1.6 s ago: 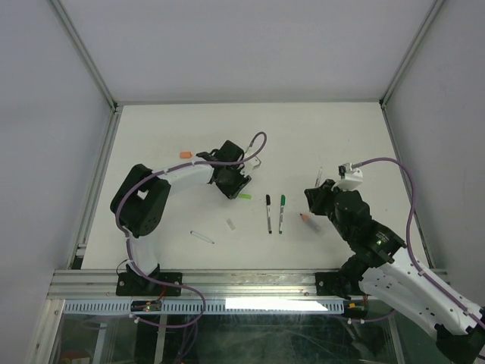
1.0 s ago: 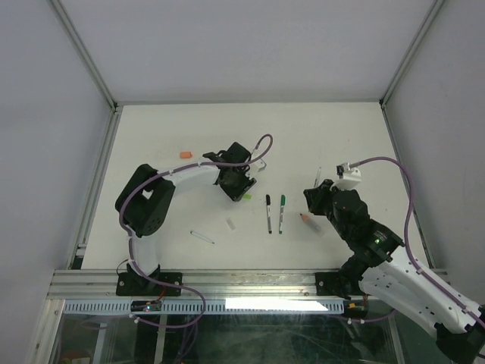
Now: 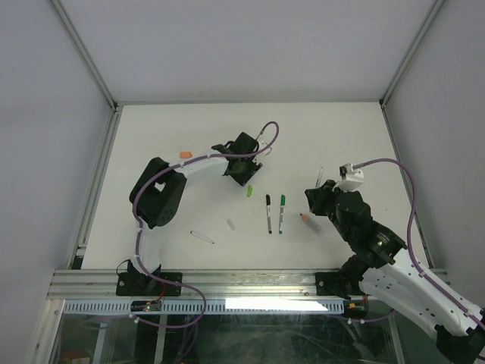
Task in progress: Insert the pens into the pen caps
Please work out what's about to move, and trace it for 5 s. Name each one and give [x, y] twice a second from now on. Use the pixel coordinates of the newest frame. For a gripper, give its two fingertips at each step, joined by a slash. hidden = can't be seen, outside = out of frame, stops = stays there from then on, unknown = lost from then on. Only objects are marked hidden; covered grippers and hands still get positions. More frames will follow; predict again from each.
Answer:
light green pen cap: [249, 191] [249, 191] [249, 191] [249, 191] [249, 192] [250, 195] [252, 197] [255, 199] [258, 201] stops
robot's left gripper: [238, 176]/[244, 182] [232, 174]/[242, 178] [243, 181]/[254, 184] [244, 186]/[253, 189] [246, 189]/[250, 190] [248, 190]/[251, 191] [249, 196]/[252, 197] [253, 198]/[257, 201] [257, 200]/[261, 203] stops

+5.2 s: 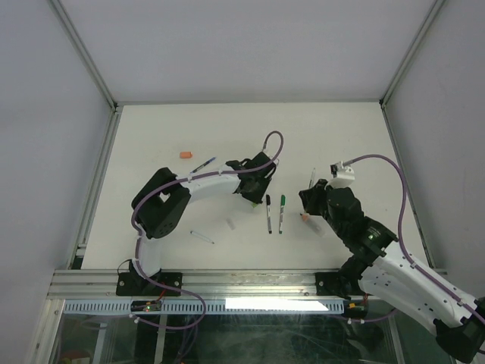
light green pen cap: [256, 202] [245, 201] [241, 200] [244, 199] stops
thin white pen: [310, 190] [286, 204] [270, 214] [260, 221] [253, 224] [252, 224] [251, 224] stops
robot's left gripper: [256, 201]/[257, 202] [241, 201]/[242, 201] [243, 200]/[245, 200] [245, 197]/[247, 197] stops
robot's right gripper: [302, 192]/[303, 192] [278, 201]/[279, 201] [257, 223]/[258, 224] [246, 229]/[247, 229] [244, 232]/[245, 232] [244, 232]/[245, 232] [242, 230]/[243, 230] stops

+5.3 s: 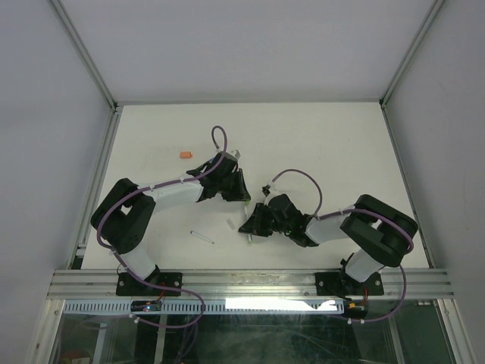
thin white pen: [248, 224] [248, 223] [248, 223] [248, 223] [249, 223] [249, 221] [249, 220] [251, 220] [270, 213] [287, 203] [295, 199]
robot's left gripper: [247, 198]/[250, 198] [246, 198]/[249, 197] [246, 198]/[249, 197] [246, 198]/[249, 197] [246, 198]/[249, 198] [246, 198]/[249, 197] [247, 198]/[249, 198] [245, 200]/[248, 200] [242, 187]/[250, 187] [243, 184]/[254, 188] [244, 183]/[254, 190]
robot's right gripper: [240, 229]/[241, 229] [240, 228]/[241, 228] [240, 228]/[241, 228] [240, 229]/[241, 229] [241, 229]/[242, 229] [241, 226]/[242, 226] [241, 225]/[242, 225] [242, 228]/[243, 229] [261, 218]/[263, 218] [280, 204]/[281, 205] [287, 202]/[288, 202]

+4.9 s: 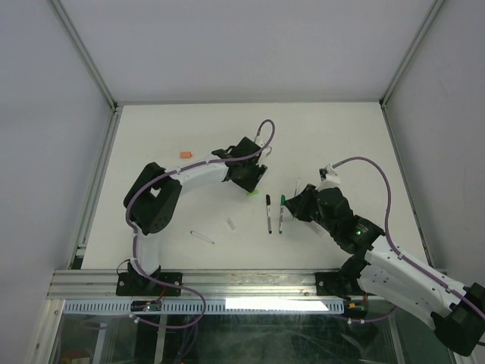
thin white pen: [295, 199] [295, 200] [296, 201] [296, 201] [296, 202] [296, 203] [296, 203] [293, 205] [270, 212] [260, 217] [251, 222]
robot's left gripper: [244, 182]/[254, 189] [245, 184]/[254, 191] [253, 189]/[260, 197] [252, 192]/[258, 200] [253, 195]/[257, 199] [248, 191]/[253, 195] [249, 192]/[254, 195] [250, 192]/[252, 193] [243, 194]/[246, 194] [243, 196]/[246, 196] [246, 192]/[249, 191]
robot's right gripper: [286, 202]/[288, 202] [287, 204]/[288, 204] [287, 205]/[289, 205] [287, 205]/[289, 205] [288, 206]/[289, 207] [288, 207]/[289, 207] [287, 207]/[289, 207] [285, 208]/[287, 208] [261, 215]/[262, 215] [247, 226]/[248, 226] [242, 228]/[243, 228]

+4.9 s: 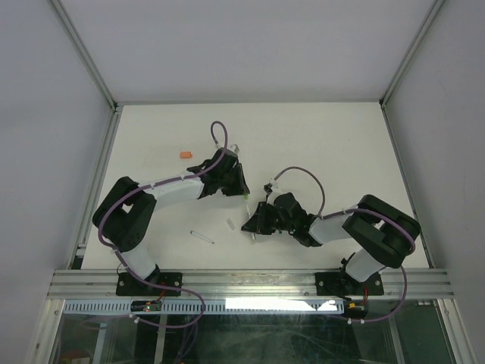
light green pen cap: [246, 193] [246, 194] [246, 194] [247, 193] [247, 193] [248, 194] [248, 195] [250, 195] [254, 168] [256, 148] [258, 145]
thin white pen: [251, 222] [250, 222] [250, 220] [249, 219] [249, 218] [250, 218] [250, 217] [252, 216] [256, 191] [261, 170] [263, 165]
robot's left gripper: [245, 192]/[249, 192] [246, 192]/[249, 191] [246, 192]/[250, 192] [247, 195]/[250, 194] [247, 194]/[251, 193] [247, 196]/[250, 195] [246, 197]/[249, 196] [246, 192]/[250, 191] [238, 157]/[248, 156] [224, 120]/[237, 122] [239, 127]/[251, 131]
robot's right gripper: [242, 228]/[243, 228] [242, 228]/[243, 228] [242, 226]/[243, 226] [242, 225]/[243, 225] [242, 224]/[243, 224] [242, 223]/[243, 223] [243, 221]/[244, 221] [243, 221]/[245, 221] [248, 196]/[249, 196] [254, 168]/[255, 167] [251, 161]/[253, 160]

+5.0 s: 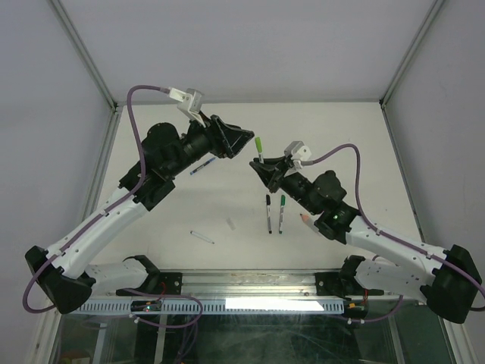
light green pen cap: [258, 145] [255, 144] [252, 141] [249, 132] [245, 103] [235, 82] [244, 101] [255, 125] [271, 149] hidden hidden
thin white pen: [263, 165] [258, 164] [254, 161] [252, 154] [251, 127] [243, 106] [250, 124] [257, 147] [270, 170] [285, 193] [291, 206]
robot's left gripper: [240, 127]/[253, 132] [249, 129]/[260, 135] [254, 131]/[257, 133] [254, 122]/[256, 123] [250, 96]/[252, 97] [243, 78]/[246, 79] [244, 87]/[246, 88] [261, 124]/[263, 126] [250, 142]/[263, 146] [225, 132]/[240, 134] [223, 140]/[239, 141]
robot's right gripper: [251, 161]/[252, 160] [245, 160]/[247, 159] [243, 159]/[244, 157] [241, 151]/[242, 150] [241, 123]/[243, 122] [233, 102]/[234, 100] [235, 113]/[237, 112] [248, 153]/[249, 152] [257, 172]/[258, 172] [282, 196]/[284, 196] [291, 212]/[292, 212]

